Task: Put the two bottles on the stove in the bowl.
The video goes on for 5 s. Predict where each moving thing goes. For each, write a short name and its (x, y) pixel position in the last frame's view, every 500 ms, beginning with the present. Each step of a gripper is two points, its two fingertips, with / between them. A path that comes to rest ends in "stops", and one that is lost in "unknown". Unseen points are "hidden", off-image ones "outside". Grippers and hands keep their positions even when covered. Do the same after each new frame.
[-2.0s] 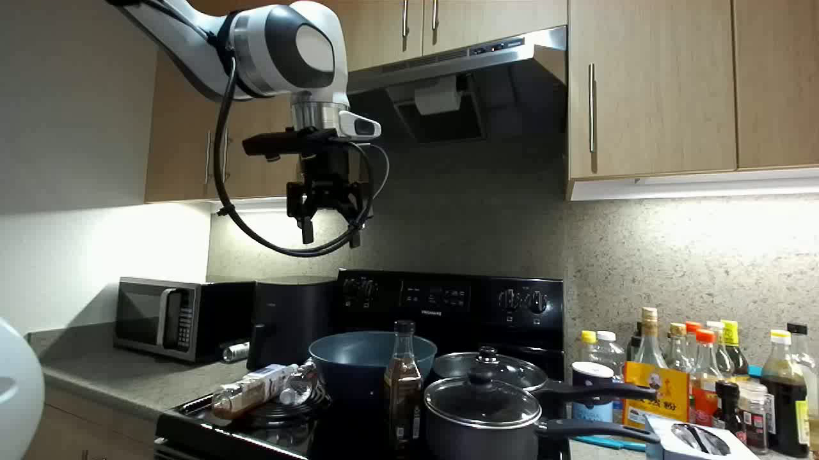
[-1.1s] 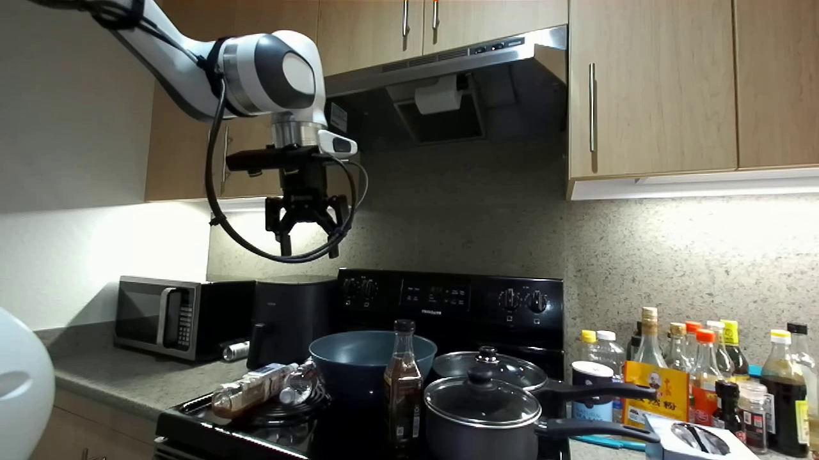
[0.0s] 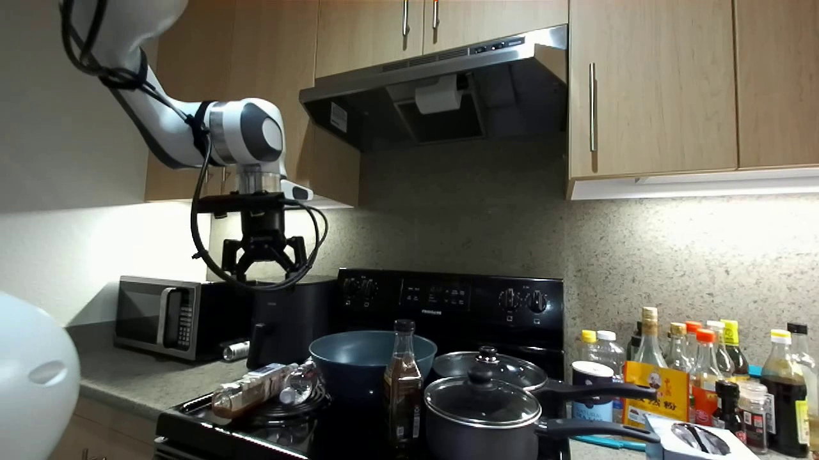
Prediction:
plastic bottle with brown liquid: (252, 390) (252, 390) (252, 390) (252, 390) (252, 390) (252, 390) (252, 390) (254, 386) (257, 359) (263, 336) (272, 322)
gripper: (289, 294)/(245, 295) (263, 322)/(220, 322) (258, 324)/(216, 322) (248, 345)/(210, 340) (260, 369)/(225, 364) (268, 378)/(236, 373) (267, 393)/(237, 388) (261, 397)/(243, 394) (264, 375)/(246, 373) (266, 333)/(250, 330) (275, 328)/(264, 323)

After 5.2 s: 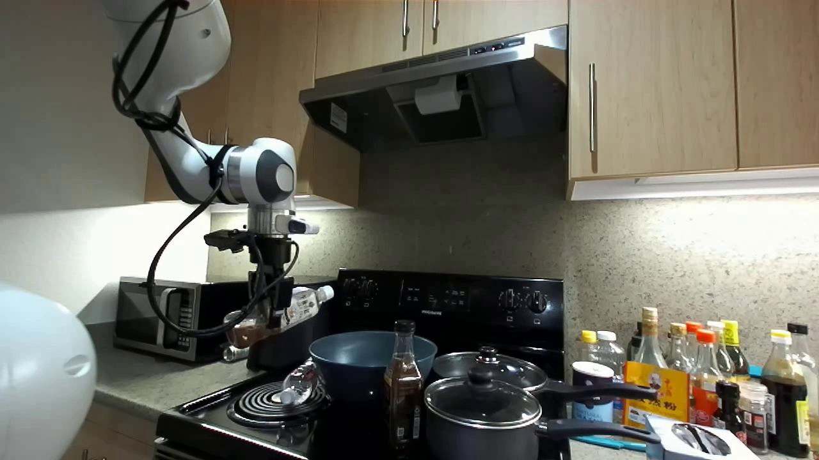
plastic bottle with brown liquid: (275, 317) (305, 312) (344, 315) (354, 338) (346, 350) (355, 356) (358, 360) (360, 364) stops
gripper: (275, 328)/(264, 323) (299, 322)/(292, 316) (344, 327)/(341, 319) (343, 354)/(343, 345) (331, 365)/(333, 356) (340, 367)/(343, 358) (343, 376)/(347, 365) (338, 370)/(342, 354) (304, 329)/(299, 316) (264, 323)/(249, 312) (265, 345)/(238, 336)

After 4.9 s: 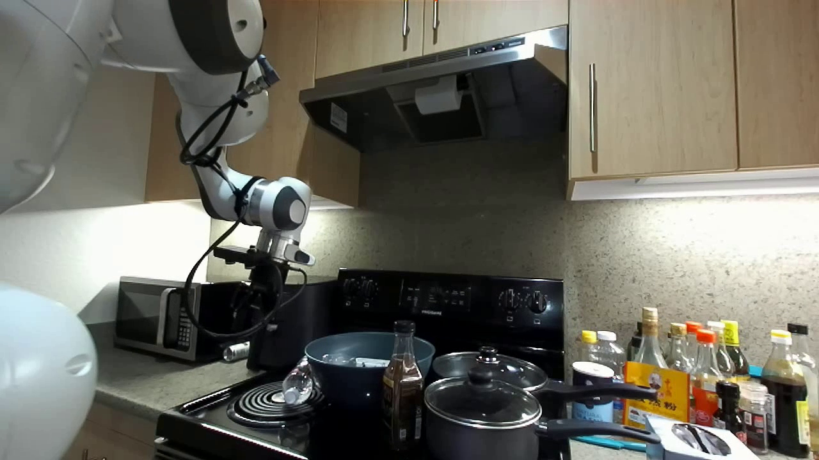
gripper: (264, 341)/(238, 332) (276, 362)/(246, 357) (296, 360)/(264, 362) (304, 360)/(273, 362) (304, 360)/(273, 362) (303, 357)/(272, 359) (288, 359)/(256, 362) (309, 368)/(277, 375) (312, 371)/(287, 378) (311, 371)/(301, 374) (312, 369)/(299, 373)

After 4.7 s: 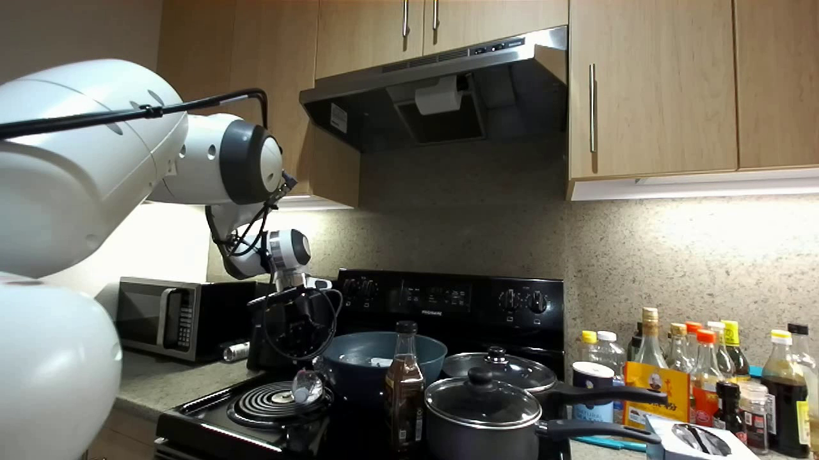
clear bottle with red label: (308, 385) (307, 383) (306, 377) (307, 353) (312, 302) (339, 294) (363, 314) (367, 318) (384, 316) (395, 342) (390, 348)
gripper: (311, 371)/(305, 373) (310, 369)/(298, 372) (308, 370)/(307, 370) (307, 347)/(306, 347) (307, 295)/(307, 295) (334, 285)/(334, 285) (359, 308)/(359, 308) (359, 314)/(359, 314) (376, 309)/(376, 309) (379, 322)/(380, 318) (376, 323)/(379, 314)

